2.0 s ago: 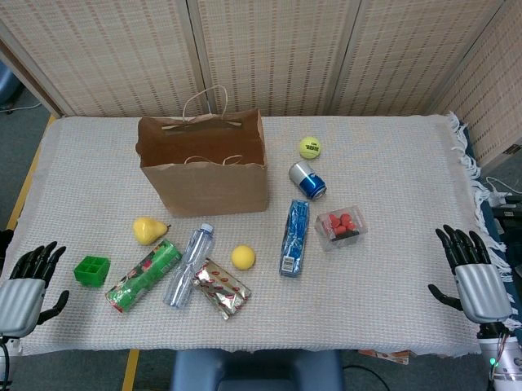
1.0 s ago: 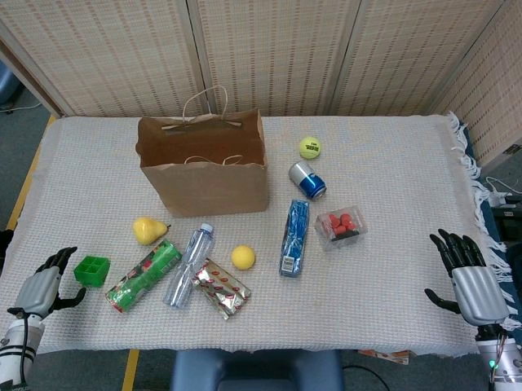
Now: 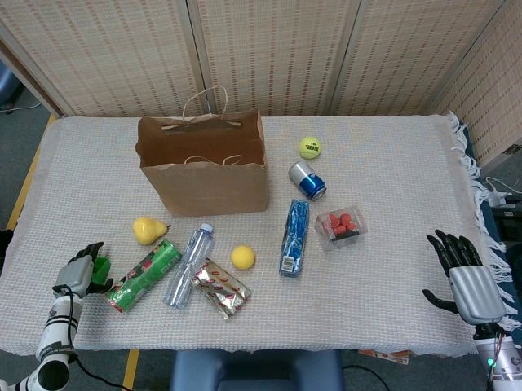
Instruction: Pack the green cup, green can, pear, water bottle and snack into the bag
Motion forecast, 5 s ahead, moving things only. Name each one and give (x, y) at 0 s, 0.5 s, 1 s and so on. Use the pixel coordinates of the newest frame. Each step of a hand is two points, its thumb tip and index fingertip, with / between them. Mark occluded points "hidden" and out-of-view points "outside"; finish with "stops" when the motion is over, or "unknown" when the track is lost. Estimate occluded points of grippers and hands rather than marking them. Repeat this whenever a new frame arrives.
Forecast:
green plastic cup: (93, 271) (94, 271) (93, 264) (89, 248) (76, 194) (168, 127) (214, 127) (220, 143) hidden hidden hidden
left robot hand: (112, 280)/(103, 243) (104, 279)/(95, 243) (102, 276)/(93, 244) (101, 256)/(90, 232) (91, 198)/(77, 175) (181, 137)/(173, 102) (226, 140)/(221, 105) (228, 147)/(224, 101) (187, 149)/(194, 141) (111, 225)/(119, 220) (112, 296)/(113, 251)

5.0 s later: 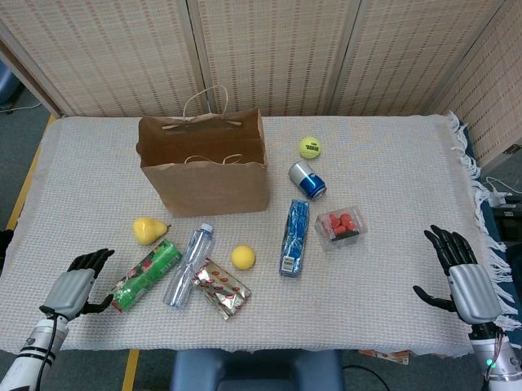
green chip can: (144, 275) (144, 275) (144, 276) (145, 270) (94, 211) (114, 147) (174, 140) (208, 149) (199, 172) (199, 176) (199, 176)
left robot hand: (112, 296)/(113, 251) (137, 301)/(139, 259) (137, 301)/(136, 261) (136, 295)/(135, 259) (104, 240)/(79, 209) (115, 180)/(98, 138) (154, 161)/(161, 125) (188, 158)/(204, 124) (180, 159)/(196, 125) (114, 199)/(119, 194) (139, 267)/(149, 226)

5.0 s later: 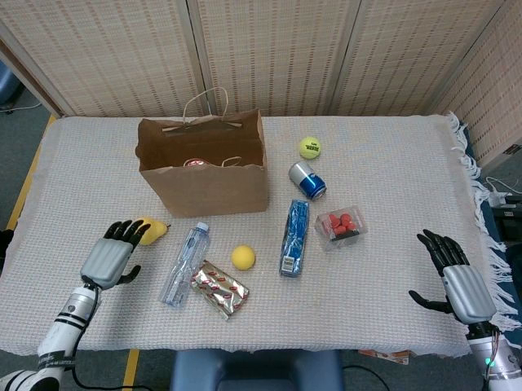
yellow pear: (149, 231) (149, 231) (149, 231) (138, 219) (87, 167) (126, 121) (199, 157) (227, 152) hidden (237, 171) (237, 171)
left robot hand: (139, 267)/(149, 226) (157, 248)/(171, 211) (145, 245)/(158, 209) (139, 230)/(143, 204) (99, 180)/(86, 150) (139, 136)/(123, 102) (204, 172)/(203, 139) (195, 173)/(195, 140) (145, 188)/(153, 183) (141, 239)/(161, 228) (177, 265)/(197, 257)

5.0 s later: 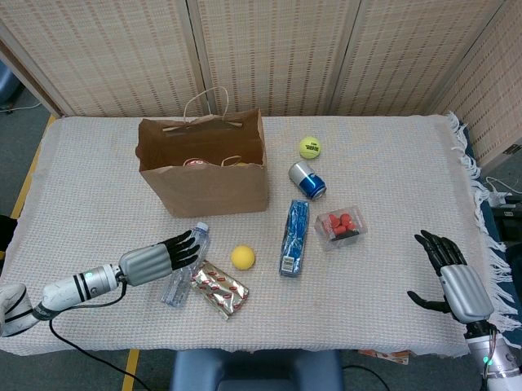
clear water bottle: (185, 266) (185, 266) (193, 254) (185, 250) (175, 253) (144, 253) (132, 215) (120, 174) (167, 165) (222, 173) (232, 173)
left robot hand: (177, 265)/(197, 257) (189, 269)/(216, 262) (193, 253)/(216, 244) (188, 253)/(210, 245) (178, 257)/(202, 253) (147, 261)/(165, 256) (131, 228)/(148, 207) (114, 196)/(127, 149) (153, 189)/(179, 132) (211, 195)/(231, 147) (228, 187)/(232, 132)

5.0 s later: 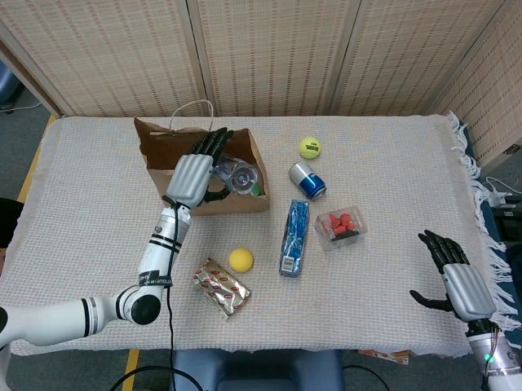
clear water bottle: (232, 173) (236, 154) (241, 156) (218, 154) (201, 148) hidden hidden hidden hidden hidden hidden
foil snack packet: (222, 288) (222, 288) (222, 288) (222, 288) (222, 288) (222, 288) (222, 288) (222, 288) (222, 288) (220, 288) (196, 268)
left robot hand: (228, 187)/(232, 132) (237, 170)/(239, 116) (240, 168)/(245, 124) (243, 164)/(249, 115) (219, 167)/(226, 126) (159, 185)/(167, 176) (157, 281)/(178, 252) (182, 312)/(207, 278) (203, 312)/(230, 282) (212, 305)/(236, 278) (192, 279)/(202, 257)

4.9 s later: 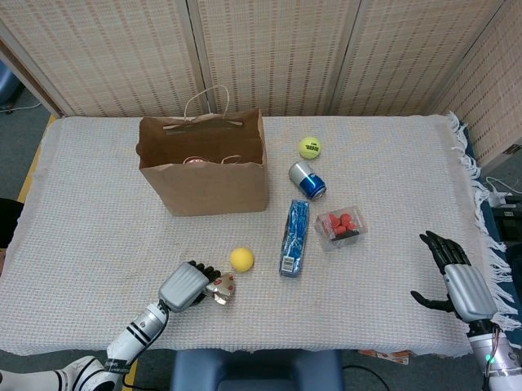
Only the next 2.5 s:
foil snack packet: (210, 285) (136, 200) (136, 143) (207, 138) (226, 155) (228, 163)
left robot hand: (205, 295)/(219, 275) (139, 213)/(134, 187) (142, 157)/(130, 125) (206, 154)/(204, 121) (230, 157)/(231, 112) (165, 191)/(171, 164)

